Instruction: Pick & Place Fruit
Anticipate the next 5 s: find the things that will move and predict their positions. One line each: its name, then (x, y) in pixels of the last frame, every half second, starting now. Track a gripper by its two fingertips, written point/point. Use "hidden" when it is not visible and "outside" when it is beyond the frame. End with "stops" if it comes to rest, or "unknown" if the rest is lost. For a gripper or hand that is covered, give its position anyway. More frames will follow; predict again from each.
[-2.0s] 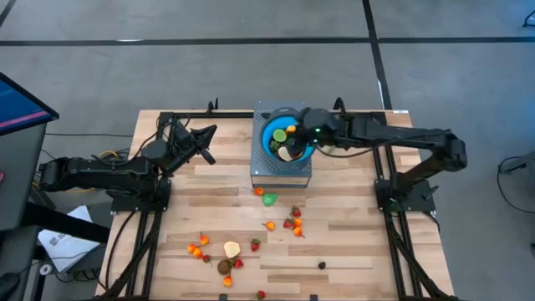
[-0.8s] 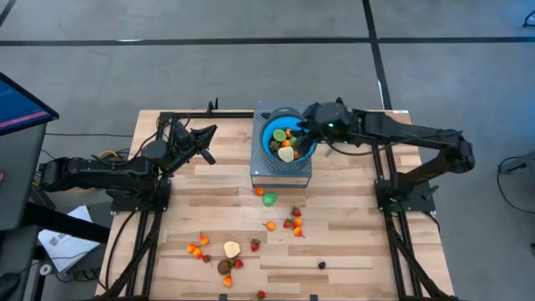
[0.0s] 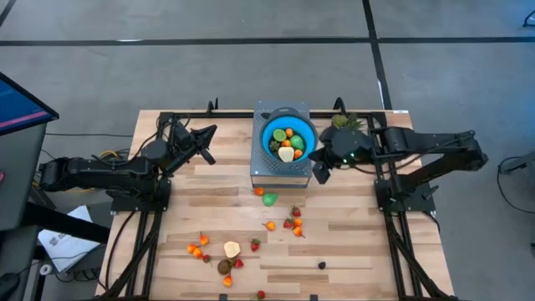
robot's right gripper: (308, 156)/(309, 155) (327, 155)/(327, 155) (345, 161)/(345, 160) (352, 166)/(352, 166) (354, 176)/(354, 176) (346, 190)/(346, 190) (335, 201)/(339, 200) (332, 221)/(345, 218) (338, 222)/(351, 215) (337, 210)/(347, 200) (330, 213)/(339, 203)

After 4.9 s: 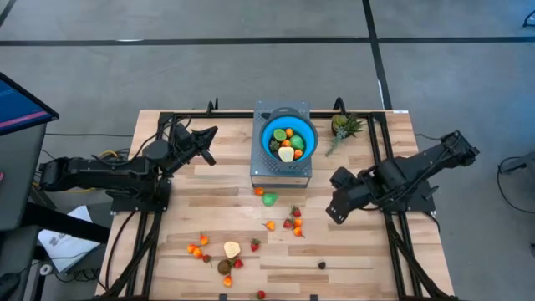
robot's right gripper: (333, 206)/(342, 196) (317, 237)/(327, 230) (322, 266)/(330, 263) (323, 266)/(330, 265) (318, 269)/(334, 266) (316, 271)/(332, 269) (314, 268)/(330, 267) (315, 266)/(331, 265) (317, 266)/(329, 265) stops

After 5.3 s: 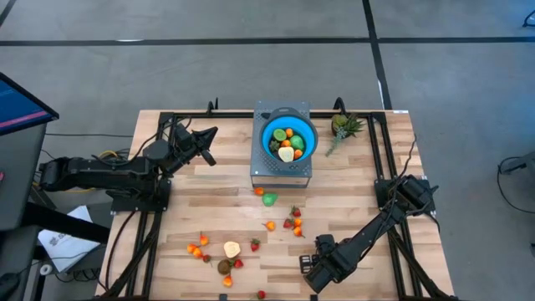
robot's right gripper: (320, 266)/(327, 265) (320, 265)/(327, 265) (321, 265)/(326, 265) (316, 264)/(322, 264) (292, 238)/(298, 237) (271, 186)/(276, 183) (272, 131)/(276, 127) (285, 123)/(289, 119) (281, 132)/(284, 128) (282, 141)/(284, 135) (281, 144)/(285, 134)

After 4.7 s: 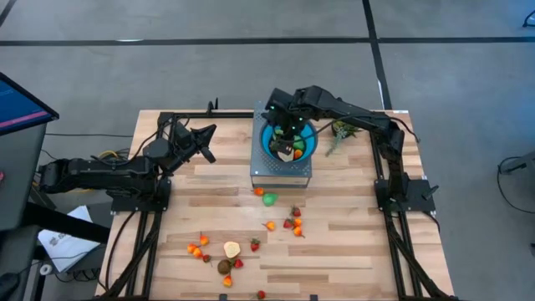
robot's left gripper: (216, 125)/(216, 125) (216, 125)/(216, 125) (216, 125)/(216, 125) (216, 125)/(216, 125) (216, 124)/(216, 124) (216, 124)/(216, 124) (216, 124)/(216, 124) (215, 124)/(216, 124) (227, 148)/(227, 148) (226, 158)/(226, 158) (226, 158)/(226, 158)
robot's right gripper: (281, 143)/(284, 134) (283, 148)/(285, 143) (285, 156)/(286, 155) (300, 161)/(300, 160) (310, 168)/(310, 168) (312, 197)/(312, 197) (303, 217)/(303, 217) (312, 225)/(312, 225) (313, 227)/(313, 227) (314, 229)/(314, 229) (308, 233)/(308, 233)

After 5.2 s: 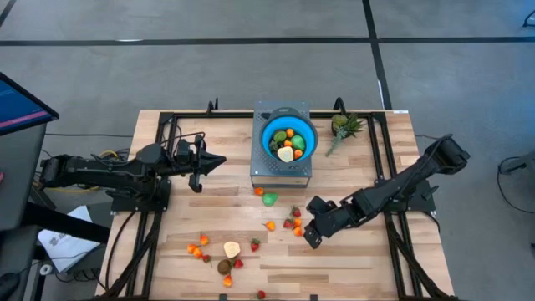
robot's right gripper: (306, 229)/(306, 229) (307, 230)/(307, 230) (303, 234)/(308, 225) (295, 241)/(302, 233) (288, 234)/(293, 227) (290, 236)/(294, 230) (294, 237)/(297, 233) (292, 232)/(299, 225) (288, 238)/(300, 229) stops

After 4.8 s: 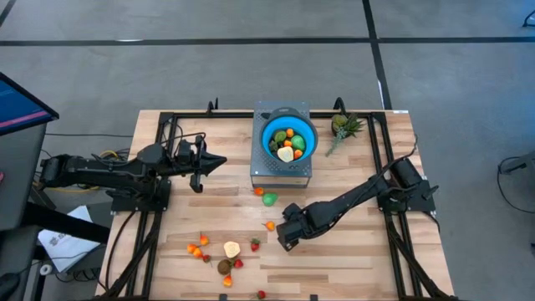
robot's right gripper: (291, 237)/(303, 228) (292, 237)/(302, 227) (294, 238)/(304, 228) (293, 236)/(298, 231) (294, 235)/(297, 232) (293, 235)/(296, 231) (285, 234)/(288, 230) (267, 209)/(270, 204) (261, 164)/(264, 160) (275, 137)/(278, 133) (282, 139)/(285, 135)

